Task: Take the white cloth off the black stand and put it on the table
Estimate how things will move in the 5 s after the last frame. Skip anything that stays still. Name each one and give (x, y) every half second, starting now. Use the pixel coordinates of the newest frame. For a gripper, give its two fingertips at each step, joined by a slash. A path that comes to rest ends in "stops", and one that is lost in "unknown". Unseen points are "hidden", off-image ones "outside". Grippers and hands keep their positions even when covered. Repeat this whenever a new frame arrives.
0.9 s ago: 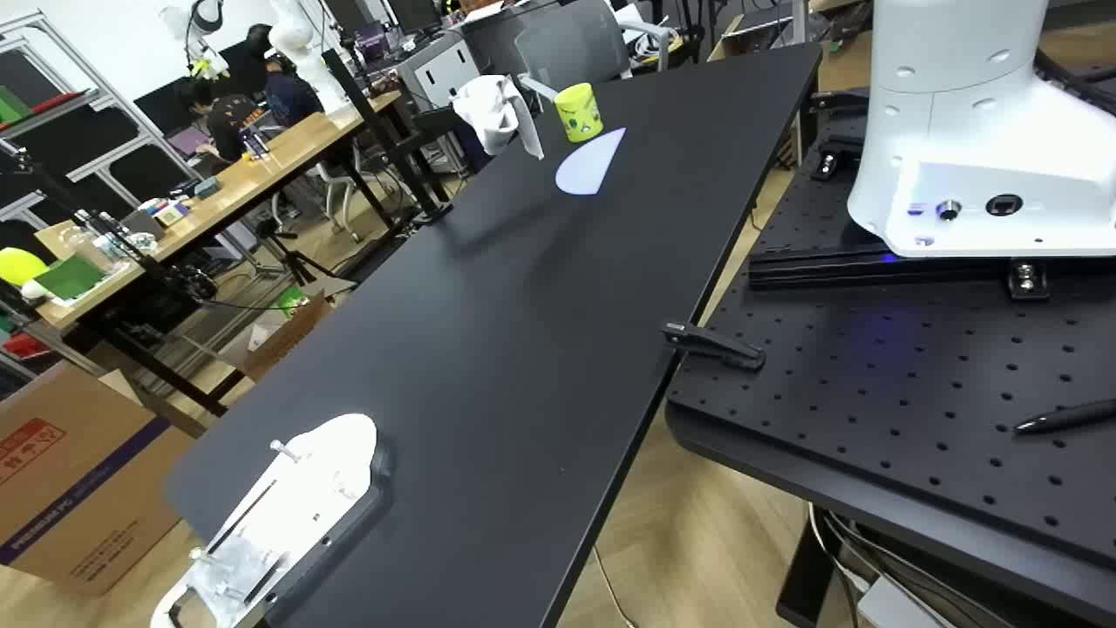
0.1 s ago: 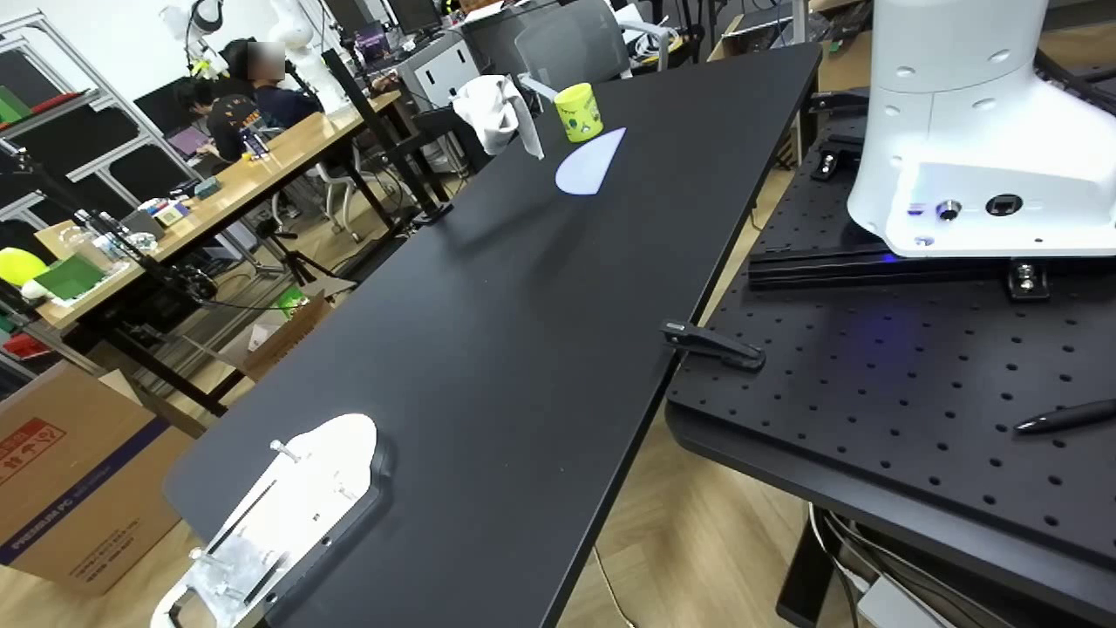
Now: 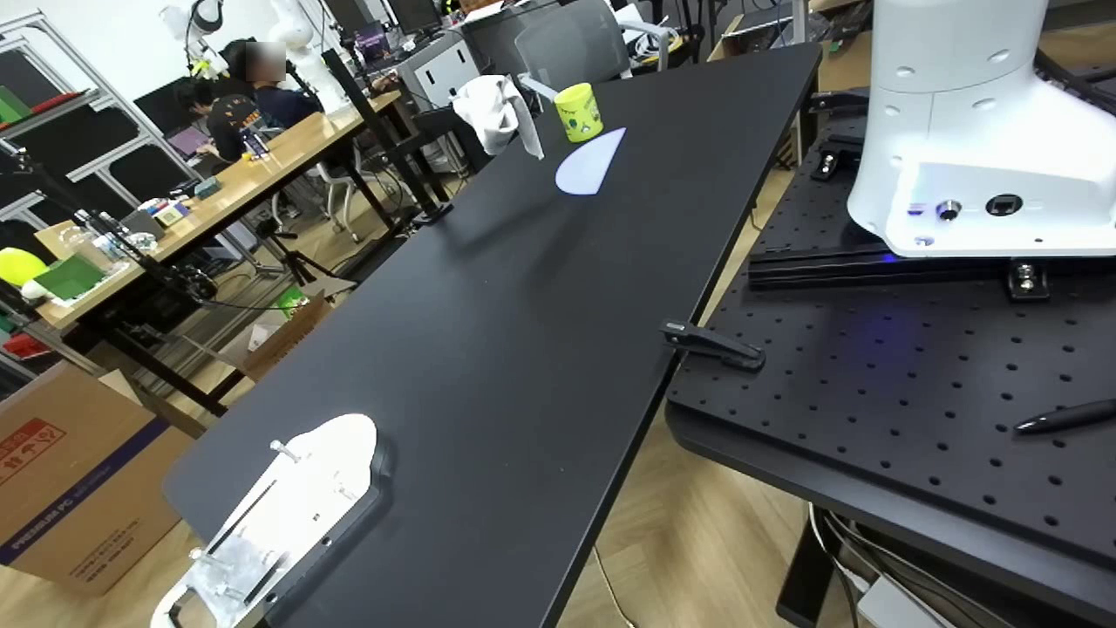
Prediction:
white cloth: (497, 113) (497, 113) (497, 113) (497, 113) (497, 113) (497, 113) (496, 111) (494, 104) (492, 97) (492, 41) (531, 20)
black robot gripper: outside outside outside outside (441, 28)/(480, 0) (467, 75)/(503, 39) (475, 86)/(504, 56) (477, 73)/(496, 55) (479, 61)/(488, 54) outside outside

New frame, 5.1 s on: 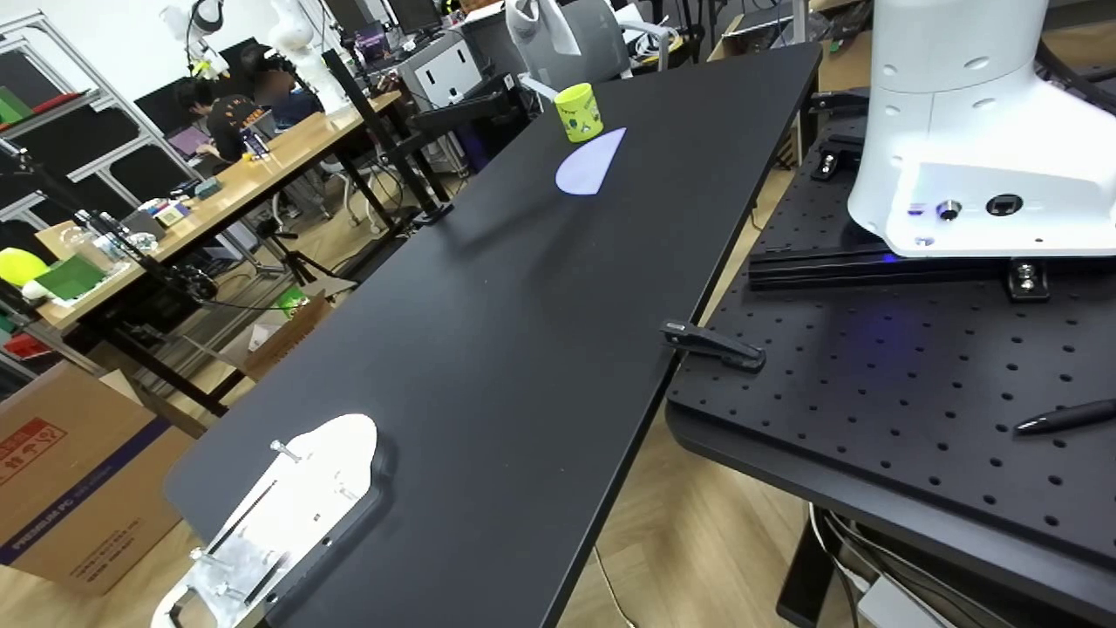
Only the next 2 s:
white cloth: (537, 17) (564, 47) (586, 73) (595, 109) (604, 144)
black robot gripper: outside outside (564, 29)/(576, 22) (561, 46)/(585, 32) (559, 63)/(594, 43)

